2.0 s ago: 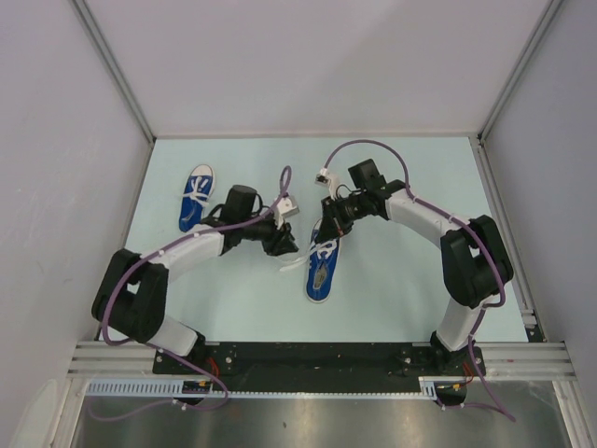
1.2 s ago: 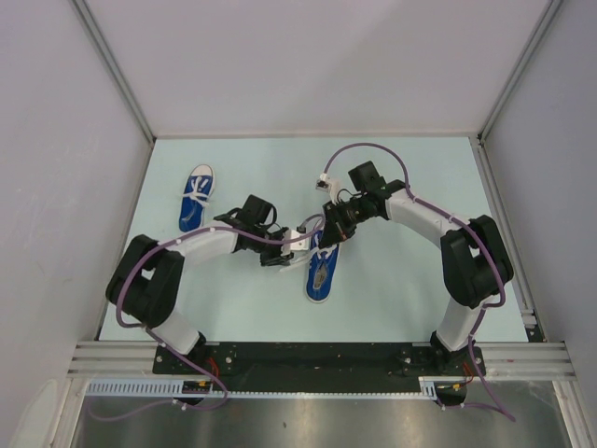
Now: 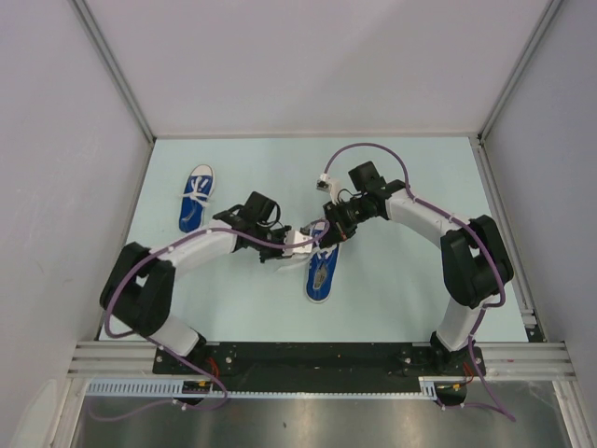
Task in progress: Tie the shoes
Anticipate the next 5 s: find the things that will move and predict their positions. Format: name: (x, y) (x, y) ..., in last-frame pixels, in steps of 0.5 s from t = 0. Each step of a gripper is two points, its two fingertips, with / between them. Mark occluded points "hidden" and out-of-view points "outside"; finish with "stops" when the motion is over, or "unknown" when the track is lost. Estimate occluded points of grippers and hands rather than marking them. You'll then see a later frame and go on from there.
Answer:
robot's left gripper: (289, 257)/(289, 257) (298, 275)/(298, 275) (336, 289)/(336, 289) (361, 275)/(361, 275) (362, 270)/(361, 276) (320, 228)/(322, 238) (309, 245)/(311, 253) (321, 243)/(322, 249) (323, 248)/(323, 248) (325, 246)/(325, 246) (328, 240)/(328, 240)
robot's right gripper: (321, 246)/(321, 246) (323, 243)/(323, 243) (324, 241)/(324, 241) (323, 241)/(323, 241) (322, 243)/(322, 243) (323, 244)/(323, 244) (322, 245)/(322, 245) (321, 245)/(321, 245) (322, 246)/(322, 246) (326, 244)/(329, 241) (341, 254)/(346, 250)

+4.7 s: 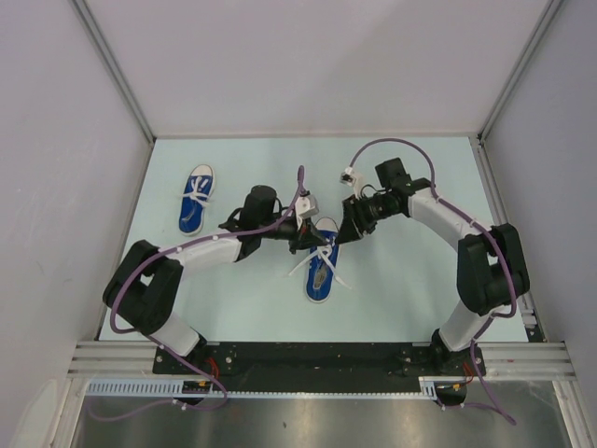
robot's left gripper: (328, 243)/(328, 243) (324, 241)/(324, 241) (324, 243)/(324, 243) (323, 242)/(323, 242) (315, 243)/(315, 243) (305, 254)/(305, 254) (303, 260)/(303, 260) (300, 251)/(304, 258) (314, 250)/(315, 254) (324, 240)/(324, 243) (322, 246)/(322, 247)
robot's right gripper: (335, 243)/(341, 238) (338, 268)/(344, 262) (325, 263)/(331, 257) (329, 266)/(329, 266) (336, 268)/(336, 268) (343, 266)/(343, 266) (344, 264)/(344, 264) (342, 261)/(342, 261) (340, 262)/(340, 262) stops

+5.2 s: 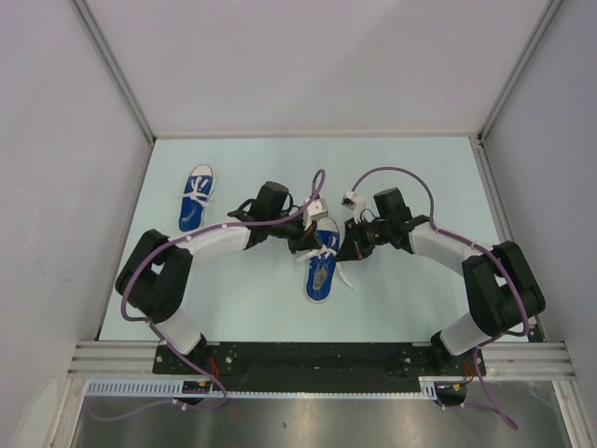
robot's left gripper: (322, 247)/(322, 247) (324, 242)/(324, 242) (318, 243)/(319, 247) (318, 242)/(320, 246) (320, 238)/(322, 243) (324, 243)/(324, 243) (326, 244)/(326, 244) (324, 248)/(324, 248) (324, 248)/(324, 248) (318, 245)/(319, 249) (310, 222)/(312, 226)
robot's right gripper: (335, 259)/(335, 259) (334, 260)/(334, 260) (334, 262)/(334, 262) (333, 263)/(333, 263) (333, 263)/(333, 263) (331, 260)/(331, 260) (325, 256)/(325, 256) stops

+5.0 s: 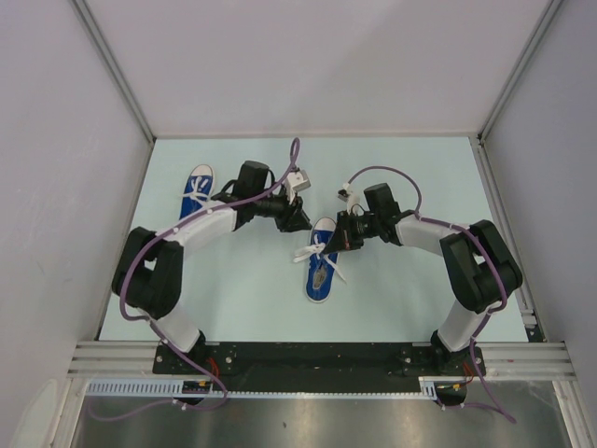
robot's left gripper: (310, 222)/(312, 227) (316, 242)/(316, 245) (319, 244)/(320, 247) (322, 245)/(323, 250) (322, 246)/(322, 247) (323, 244)/(323, 244) (325, 240)/(325, 240) (327, 236)/(327, 236) (321, 237)/(321, 238) (321, 240)/(322, 244) (321, 242)/(321, 249)

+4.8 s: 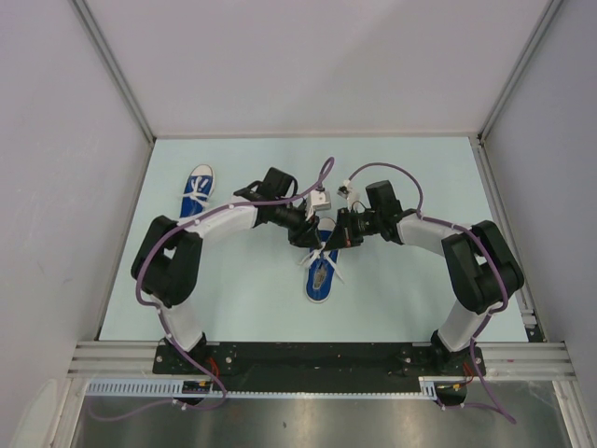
robot's right gripper: (323, 249)/(323, 249) (323, 249)/(323, 249) (323, 248)/(323, 248) (325, 251)/(326, 250) (332, 242)/(337, 240) (323, 239)/(327, 238) (323, 248)/(326, 247) (321, 253)/(324, 252) (326, 240)/(329, 239) (322, 246)/(324, 246) (324, 245)/(328, 244)

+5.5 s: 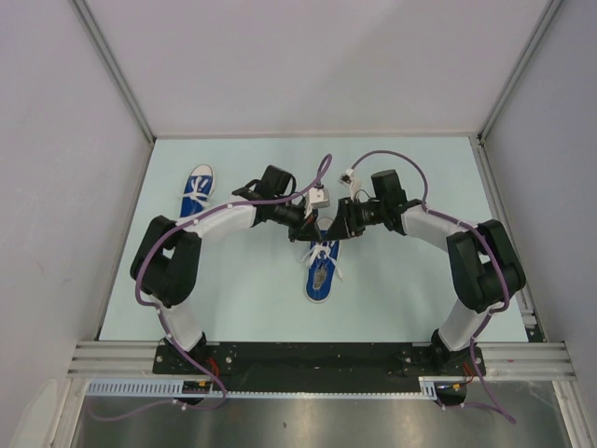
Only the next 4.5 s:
robot's left gripper: (323, 241)/(323, 241) (323, 241)/(323, 241) (306, 233)/(308, 243) (301, 256)/(306, 265) (311, 256)/(317, 264) (313, 260)/(318, 266) (314, 265)/(314, 265) (302, 274)/(302, 274) (300, 272)/(300, 272) (299, 263)/(299, 263)
robot's right gripper: (323, 238)/(327, 237) (324, 240)/(324, 240) (326, 240)/(326, 240) (329, 238)/(329, 238) (329, 238)/(329, 238) (330, 238)/(330, 238) (333, 237)/(333, 237) (340, 241)/(340, 241) (347, 239)/(347, 239) (348, 235)/(348, 235)

